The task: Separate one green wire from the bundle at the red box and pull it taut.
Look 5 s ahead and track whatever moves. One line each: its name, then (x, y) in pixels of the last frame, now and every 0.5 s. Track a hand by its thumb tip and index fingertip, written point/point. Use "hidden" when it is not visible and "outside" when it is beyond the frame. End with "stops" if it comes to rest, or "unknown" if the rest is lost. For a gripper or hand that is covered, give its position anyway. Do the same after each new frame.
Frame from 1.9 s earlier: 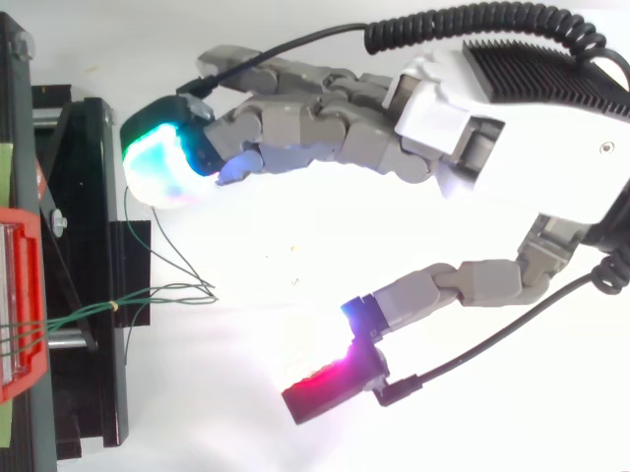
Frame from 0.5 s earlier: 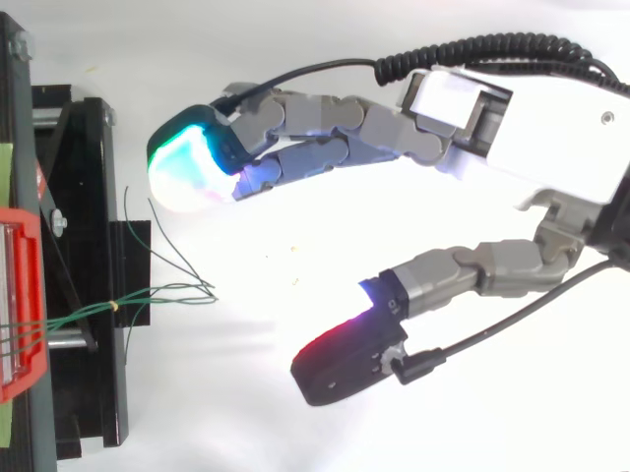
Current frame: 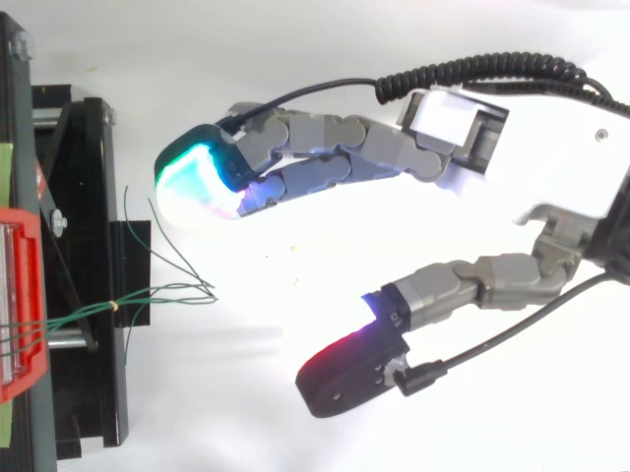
single green wire: (133, 294) (133, 294) (133, 294) (133, 294) (133, 294) (133, 294) (135, 302) (136, 301) (136, 297) (137, 304) (140, 316)
green wire bundle: (122, 303) (122, 303) (122, 303) (122, 303) (122, 303) (122, 303) (124, 305) (125, 304) (125, 301) (128, 308) (132, 321)
robot hand: (288, 368)/(174, 225) (261, 348)/(173, 237) (237, 334)/(168, 233) (186, 378)/(115, 274) (169, 395)/(109, 299) (158, 400)/(103, 308) (140, 393)/(100, 325) (132, 376)/(102, 326) (127, 359)/(105, 323) (121, 359)/(99, 330) (118, 367)/(97, 344)

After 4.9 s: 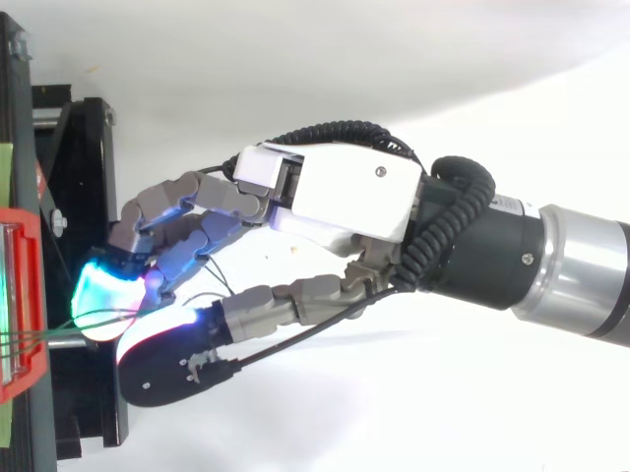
single green wire: (139, 312) (145, 334) (150, 353) (151, 353) (155, 350) (159, 353) (159, 350) (160, 348) (161, 345) (165, 344) (163, 340)
green wire bundle: (131, 317) (136, 341) (141, 361) (142, 361) (144, 359) (149, 360) (150, 363) (152, 360) stops
robot hand: (117, 363)/(96, 339) (121, 383)/(104, 364) (130, 404)/(112, 385) (132, 399)/(118, 386) (138, 399)/(126, 385) (139, 402)/(132, 387) (141, 394)/(142, 392) (148, 404)/(149, 389) (156, 409)/(154, 390) (160, 422)/(151, 387) (130, 373)/(144, 385)

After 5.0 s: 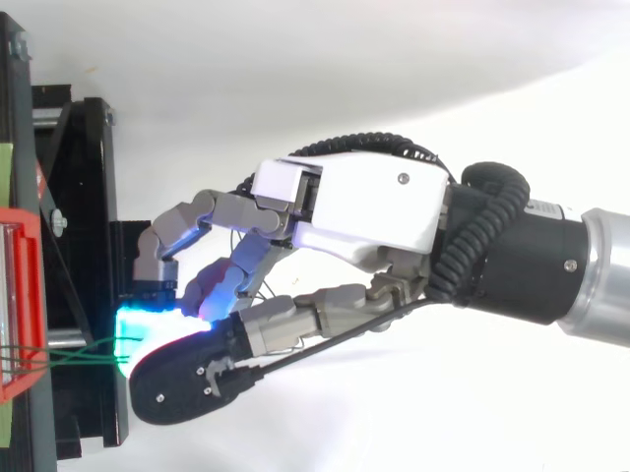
single green wire: (163, 340) (163, 336) (163, 333) (165, 326) (166, 318) (171, 307) (173, 296) (172, 288) stops
green wire bundle: (156, 359) (155, 362) (156, 370) (157, 368) (158, 364) (162, 353) (163, 344) (163, 335) stops
robot hand: (130, 373)/(144, 385) (138, 380)/(144, 380) (150, 391)/(145, 376) (146, 384)/(143, 370) (141, 372)/(143, 364) (133, 343)/(150, 353) (132, 329)/(154, 343) (128, 304)/(156, 330) (127, 296)/(157, 324) (129, 304)/(157, 324) (130, 307)/(156, 324)

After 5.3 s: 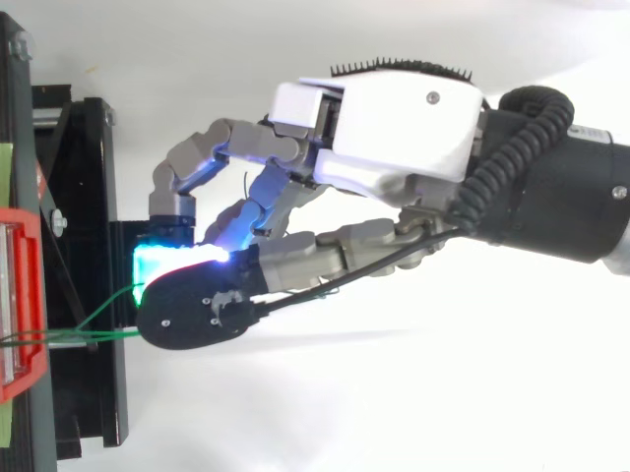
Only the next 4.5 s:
single green wire: (174, 281) (187, 276) (179, 281) (177, 281) (209, 248) (222, 213) (208, 253) (207, 267) stops
green wire bundle: (163, 329) (167, 320) (157, 307) (156, 315) (173, 281) (170, 234) (167, 272) (167, 284) stops
robot hand: (136, 302)/(164, 321) (185, 298)/(210, 307) (200, 293)/(202, 305) (194, 298)/(192, 314) (254, 246)/(255, 263) (294, 188)/(296, 199) (258, 277)/(243, 285) (256, 294)/(241, 300) stops

